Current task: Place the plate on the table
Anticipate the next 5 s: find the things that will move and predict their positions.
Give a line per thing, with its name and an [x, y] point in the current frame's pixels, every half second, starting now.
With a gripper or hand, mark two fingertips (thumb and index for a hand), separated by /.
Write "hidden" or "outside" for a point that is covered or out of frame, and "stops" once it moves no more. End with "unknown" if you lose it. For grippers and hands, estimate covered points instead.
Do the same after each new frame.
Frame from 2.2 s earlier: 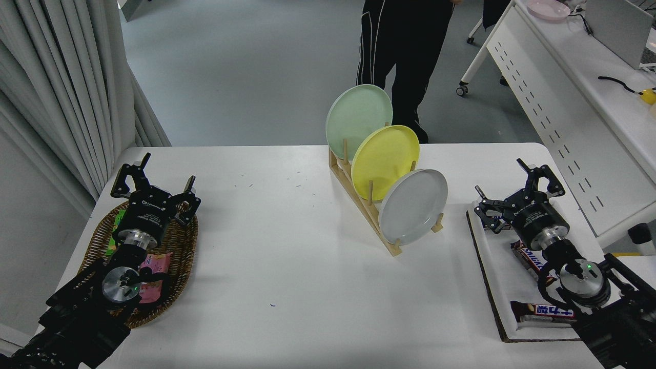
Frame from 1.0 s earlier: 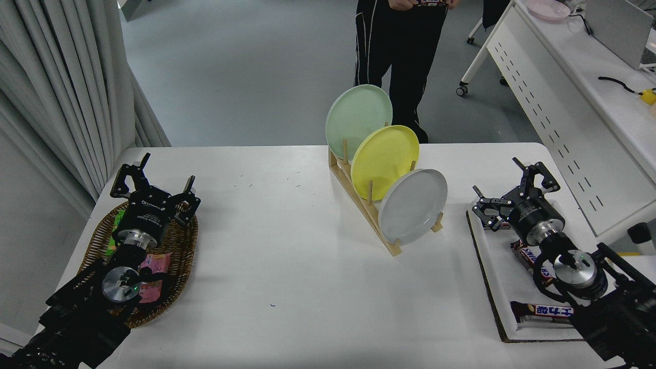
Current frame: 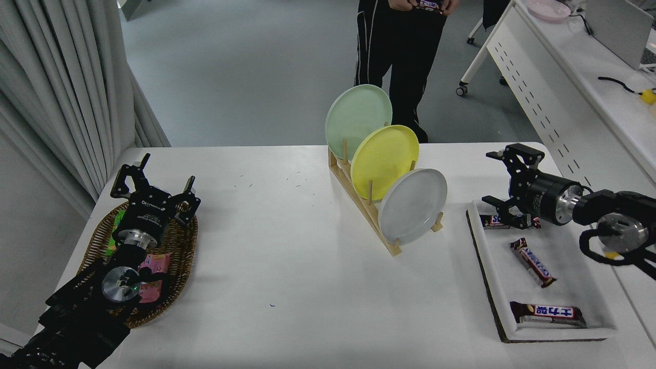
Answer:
robot's right gripper: [492, 149]/[488, 190] [462, 140]/[466, 181] [429, 145]/[439, 186] [405, 147]/[412, 185] [411, 143]/[416, 175] [419, 143]/[423, 168] [419, 150]/[422, 166] [419, 154]/[421, 166] [420, 157]/[421, 167] stops

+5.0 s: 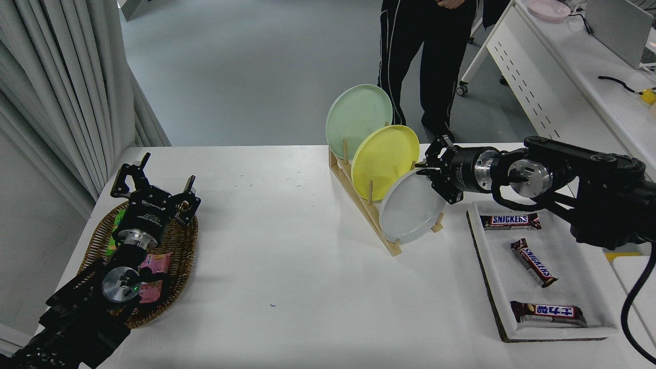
grey plate: [413, 206] [414, 206] [413, 200] [404, 175] [389, 146] [377, 166] [366, 222] [370, 275] [362, 288] [333, 296] [321, 306]
human hand on the right: [441, 0]/[438, 4] [453, 1]/[452, 6] [453, 3]/[452, 9] [449, 4]/[448, 10] stops
robot's right gripper: [421, 161]/[422, 165] [422, 164]/[423, 165] [421, 160]/[421, 160] [414, 131]/[414, 131] [411, 95]/[411, 95] [409, 115]/[409, 115] [399, 176]/[399, 176] [403, 250]/[403, 250] [407, 267]/[407, 267] [377, 280]/[377, 280] [366, 297]/[366, 297]

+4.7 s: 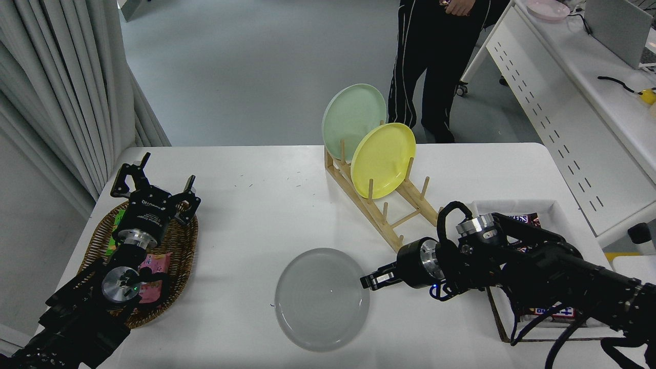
grey plate: [322, 299] [321, 309] [323, 313] [324, 310] [327, 309] [330, 312] stops
robot's right gripper: [370, 287]/[370, 287] [367, 300]/[367, 300] [368, 306]/[368, 306] [370, 306]/[370, 306] [373, 300]/[373, 300] [377, 306]/[377, 306] [397, 298]/[367, 309] [395, 273]/[365, 287] [370, 213]/[342, 235] [365, 119]/[334, 152] [430, 62]/[394, 101]

